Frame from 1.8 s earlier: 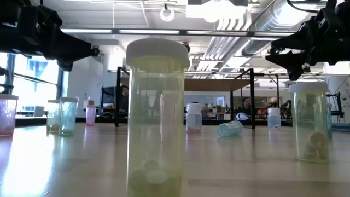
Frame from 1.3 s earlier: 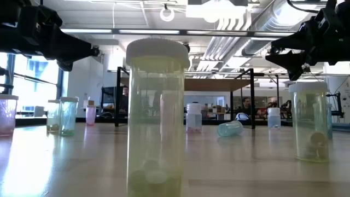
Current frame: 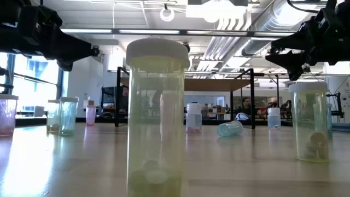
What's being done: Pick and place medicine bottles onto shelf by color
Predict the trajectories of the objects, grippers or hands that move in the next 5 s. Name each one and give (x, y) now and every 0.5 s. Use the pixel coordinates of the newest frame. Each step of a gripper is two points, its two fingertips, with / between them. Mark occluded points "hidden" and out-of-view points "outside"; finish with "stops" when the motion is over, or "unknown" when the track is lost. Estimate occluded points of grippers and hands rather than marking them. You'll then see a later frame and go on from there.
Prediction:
robot's left gripper: (95, 52)/(92, 47) (95, 52)/(92, 47) (96, 53)/(91, 45) (95, 10)/outside (97, 37)/(92, 30) (83, 65)/(77, 56) (68, 87)/(68, 78) (63, 82)/(62, 76) (56, 97)/(55, 95) (59, 103)/(58, 103) (54, 102)/(53, 102)

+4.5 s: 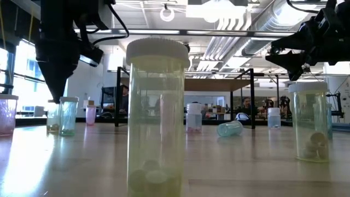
yellow pill bottle with white cap: (54, 116) (53, 116) (52, 116) (53, 116) (53, 116) (53, 116) (53, 116) (53, 116) (53, 115) (63, 105) (101, 73)
robot's left gripper: (59, 103)/(58, 103) (54, 102)/(53, 102) (56, 102)/(54, 102) (58, 102)/(56, 102) (56, 103)/(53, 102) (54, 108)/(50, 109) (53, 110)/(49, 110) (57, 110)/(54, 110) (56, 110)/(54, 110) (65, 101)/(63, 101) (103, 69)/(103, 67)

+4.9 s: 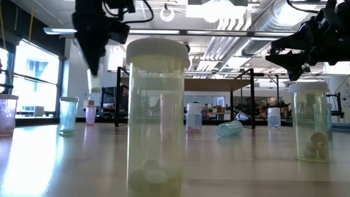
yellow pill bottle with white cap: (95, 79) (121, 55) hidden hidden hidden hidden hidden hidden hidden hidden hidden
robot's left gripper: (96, 76)/(96, 74) (125, 49)/(127, 46) (136, 47)/(139, 46) (139, 58)/(142, 57) (139, 65)/(143, 64) (139, 73)/(143, 72) (140, 74)/(145, 73) (141, 72)/(148, 70) (146, 53)/(151, 51) (155, 26)/(158, 21) (173, 18)/(174, 11)

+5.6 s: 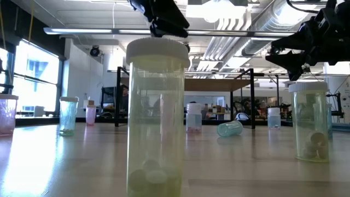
robot's left gripper: (187, 36)/(188, 28) (184, 56)/(185, 47) (167, 55)/(165, 45) (144, 52)/(142, 43) (140, 48)/(137, 39) (140, 50)/(138, 41) stops
robot's right gripper: (271, 47)/(266, 59) (271, 47)/(265, 59) (268, 45)/(264, 59) (270, 25)/(264, 40) (273, 10)/(263, 25) (248, 15)/(242, 33) (226, 34)/(221, 47) (203, 65)/(202, 73) (191, 96)/(193, 99) (183, 111)/(186, 112) (183, 110)/(186, 112)

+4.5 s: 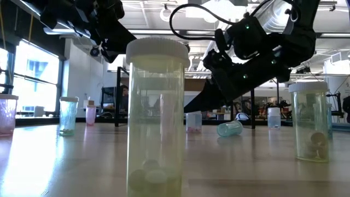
clear bottle with pink pills: (194, 118) (194, 115) (194, 112) (200, 69) (214, 50) (220, 58) (219, 70) (220, 74) stops
robot's left gripper: (139, 51)/(138, 43) (139, 51)/(138, 43) (139, 51)/(138, 43) (138, 53)/(137, 45) (138, 53)/(136, 45) (138, 53)/(136, 45) (138, 53)/(136, 45) (138, 53)/(136, 45) (138, 53)/(137, 46) (135, 64)/(136, 56) (128, 65)/(125, 56)
robot's right gripper: (183, 111)/(186, 112) (183, 110)/(186, 112) (185, 105)/(187, 107) (191, 55)/(194, 58) (214, 44)/(219, 46) (216, 53)/(221, 55) (213, 71)/(218, 72) (214, 74)/(219, 74) (212, 73)/(220, 74) (215, 62)/(222, 63) (228, 38)/(234, 41)

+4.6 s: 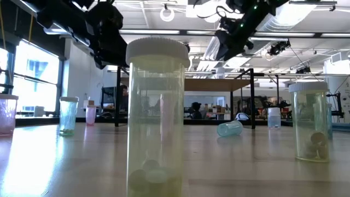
teal pill bottle with white cap: (68, 116) (68, 116) (68, 116) (68, 116) (68, 116) (68, 116) (85, 99) (135, 51) (151, 43) hidden hidden
robot's left gripper: (134, 66)/(135, 57) (126, 62)/(121, 53) (89, 67)/(76, 57) (79, 90)/(69, 85) (77, 108)/(69, 107) (76, 108)/(70, 108) (87, 98)/(84, 97) (150, 45)/(150, 43) (147, 33)/(150, 32) (153, 41)/(156, 40) (162, 65)/(165, 64)
robot's right gripper: (217, 59)/(224, 60) (230, 36)/(236, 39) (236, 46)/(242, 50) stops

